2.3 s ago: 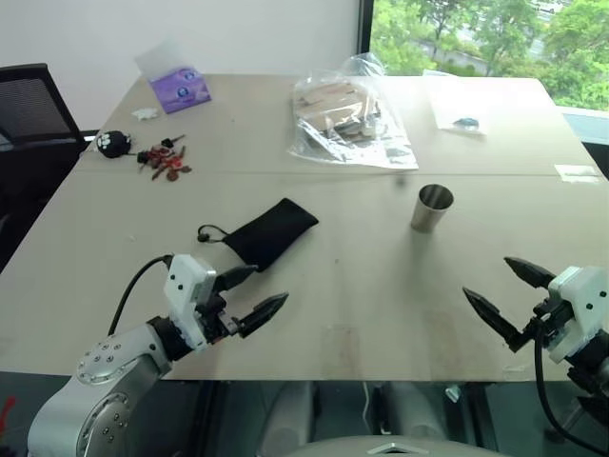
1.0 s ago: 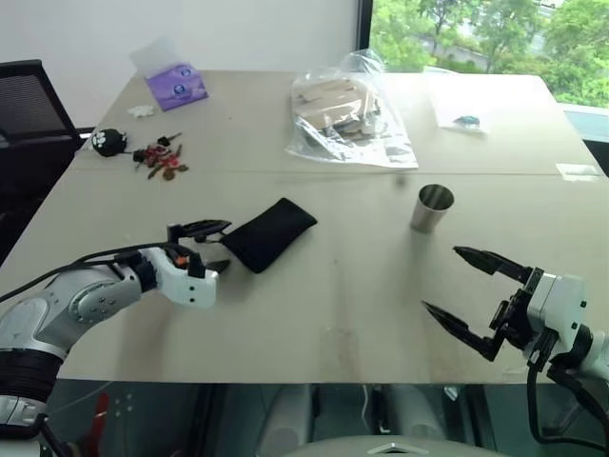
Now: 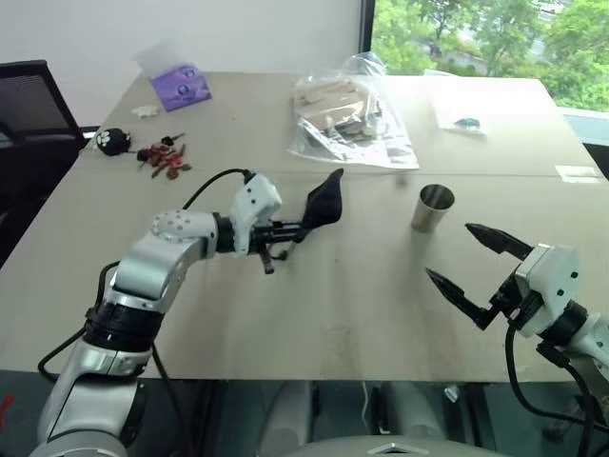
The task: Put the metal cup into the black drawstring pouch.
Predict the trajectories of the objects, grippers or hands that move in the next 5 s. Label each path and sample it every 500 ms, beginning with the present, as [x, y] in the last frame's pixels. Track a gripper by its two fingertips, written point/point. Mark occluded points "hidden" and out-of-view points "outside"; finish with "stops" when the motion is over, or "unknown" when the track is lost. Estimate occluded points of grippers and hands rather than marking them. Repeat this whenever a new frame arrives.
black drawstring pouch: [322, 204] [334, 214] [341, 224] [341, 224] [341, 223] [342, 223] [342, 223] [343, 223] [345, 225] [338, 226] [291, 213]
left gripper: [312, 224]/[310, 229] [322, 220]/[328, 238] [326, 216]/[337, 247] [338, 219]/[342, 246] [348, 223]/[350, 248] [352, 226]/[351, 251] [350, 229]/[347, 252] [347, 232]/[343, 254] [348, 236]/[344, 253] [340, 234]/[339, 241] [301, 221]/[300, 227]
right gripper: [464, 225]/[425, 268] [457, 238]/[417, 282] [445, 253]/[408, 300] [445, 253]/[406, 299] [447, 254]/[408, 300] [450, 254]/[409, 299] [449, 252]/[409, 298] [446, 251]/[407, 297] [445, 250]/[405, 296] [443, 248]/[405, 294] [438, 238]/[401, 282]

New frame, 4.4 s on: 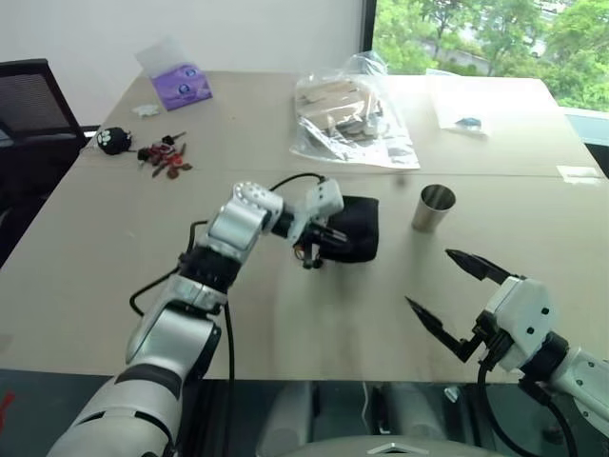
black drawstring pouch: [347, 228] [300, 216] [285, 212] [316, 222] [324, 224] [320, 221] [315, 221] [307, 218] [295, 216] [283, 218] [275, 220]
metal cup: [432, 208] [436, 209] [438, 209] [437, 208] [435, 207] [438, 204] [411, 204] [355, 219] [340, 234] [330, 238] [323, 235]
left gripper: [348, 237]/[346, 244] [309, 224]/[308, 230] [300, 218]/[299, 224] [335, 224]/[335, 229] [344, 224]/[344, 230] [340, 223]/[340, 228] [333, 225]/[333, 230] [324, 220]/[324, 226] [317, 217]/[317, 223] [306, 221]/[306, 226] [298, 219]/[298, 225]
right gripper: [444, 250]/[405, 296] [439, 240]/[402, 284] [447, 213]/[410, 252] [476, 162]/[435, 189] [480, 163]/[442, 184] [466, 180]/[442, 196] [429, 188]/[424, 196] [379, 206]/[374, 213] [359, 228]/[354, 235] [348, 236]/[344, 243] [342, 234]/[337, 243]

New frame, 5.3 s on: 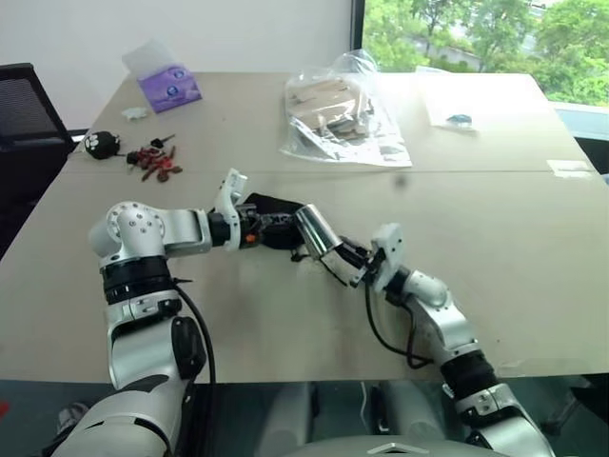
black drawstring pouch: [273, 220] [276, 211] [280, 203] [283, 198] [281, 189] [285, 190] [292, 200] [289, 195] [293, 189] [373, 125] [372, 175]
metal cup: [317, 231] [312, 232] [307, 232] hidden hidden hidden [306, 195] [301, 187] [302, 179] hidden hidden
left gripper: [296, 217]/[296, 223] [303, 218]/[303, 224] [310, 219]/[310, 225] [320, 217]/[320, 223] [316, 204]/[317, 209] [316, 194]/[317, 199] [299, 174]/[300, 179] [293, 166]/[294, 170] [286, 156]/[288, 160] [280, 114]/[285, 117] [293, 83]/[298, 86]
right gripper: [336, 236]/[331, 244] [330, 233]/[325, 239] [324, 229]/[320, 235] [310, 219]/[307, 225] [302, 202]/[299, 208] [315, 190]/[306, 202] [352, 175]/[325, 202] [357, 191]/[343, 206] [370, 186]/[366, 189] [374, 0]/[370, 3] [397, 41]/[393, 52]

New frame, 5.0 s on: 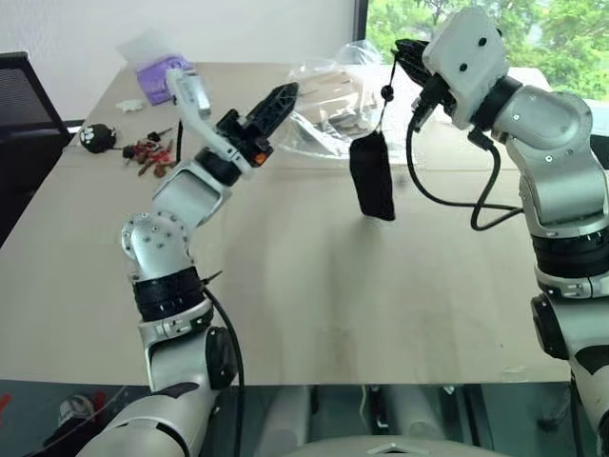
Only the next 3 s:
black drawstring pouch: [372, 175] [375, 183] [362, 182] [352, 170] [338, 181] [351, 190] [364, 189]
left gripper: [293, 83]/[298, 86] [335, 102]/[359, 115] [355, 103]/[373, 119] [347, 127]/[354, 133] [342, 150]/[351, 161] [338, 182]/[358, 211] [246, 223]/[279, 240]
right gripper: [397, 41]/[393, 52] [371, 59]/[367, 69] [363, 52]/[359, 63] outside [477, 122]/[465, 131] [501, 217]/[463, 244] [513, 230]/[469, 253]

